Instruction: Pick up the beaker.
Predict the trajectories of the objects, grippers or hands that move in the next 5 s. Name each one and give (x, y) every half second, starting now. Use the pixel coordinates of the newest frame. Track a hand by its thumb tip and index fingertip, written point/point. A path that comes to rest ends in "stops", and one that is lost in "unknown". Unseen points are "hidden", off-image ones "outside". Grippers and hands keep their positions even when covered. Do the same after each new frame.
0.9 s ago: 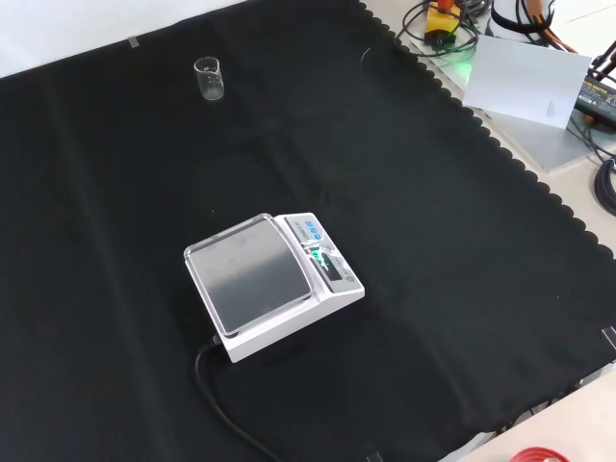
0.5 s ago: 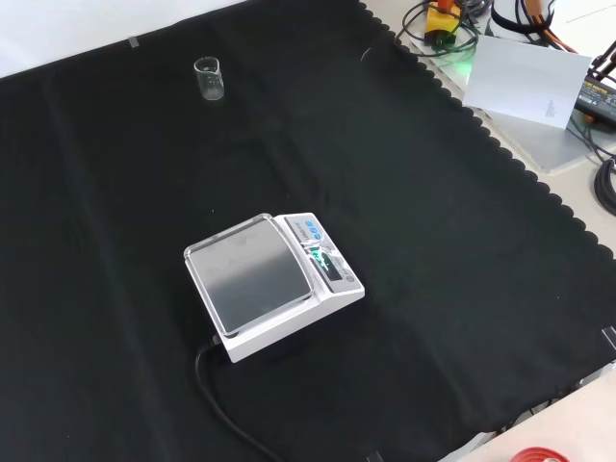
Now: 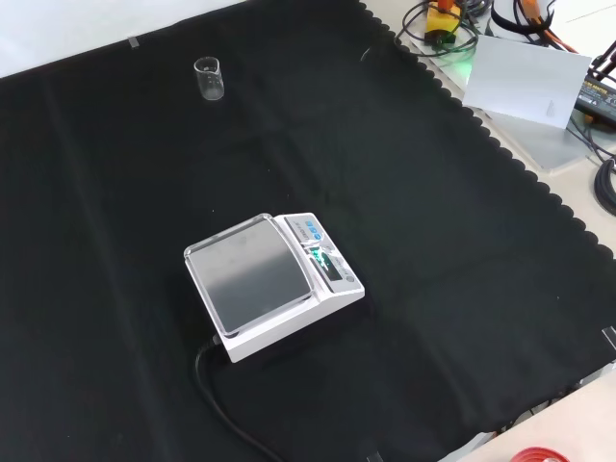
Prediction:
white robot hand: outside outside outside outside (219, 10)/(173, 2) (220, 14)/(175, 7) (222, 23)/(177, 15) (224, 37)/(178, 26) (227, 53)/(175, 40) (229, 63)/(177, 52) (231, 70)/(183, 63)

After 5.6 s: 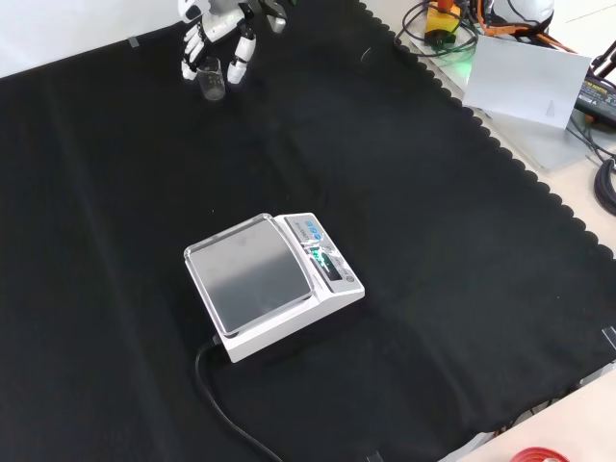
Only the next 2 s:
clear glass beaker: (210, 79) (208, 76) (207, 72) (204, 65) (200, 55)
white robot hand: (234, 79)/(190, 76) (228, 76)/(190, 74) (223, 72)/(190, 72) (218, 65)/(188, 65) (216, 55)/(184, 55)

